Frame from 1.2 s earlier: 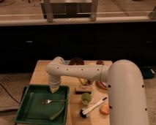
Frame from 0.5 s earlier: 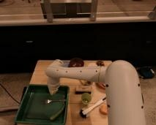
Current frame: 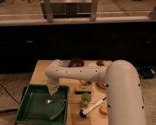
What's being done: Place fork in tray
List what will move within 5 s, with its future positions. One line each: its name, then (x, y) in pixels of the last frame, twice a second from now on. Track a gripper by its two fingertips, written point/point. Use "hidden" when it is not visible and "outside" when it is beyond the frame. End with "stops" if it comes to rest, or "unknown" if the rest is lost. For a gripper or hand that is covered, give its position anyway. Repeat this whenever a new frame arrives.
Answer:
robot's right gripper: (52, 99)/(48, 93) (55, 102)/(46, 90) stops

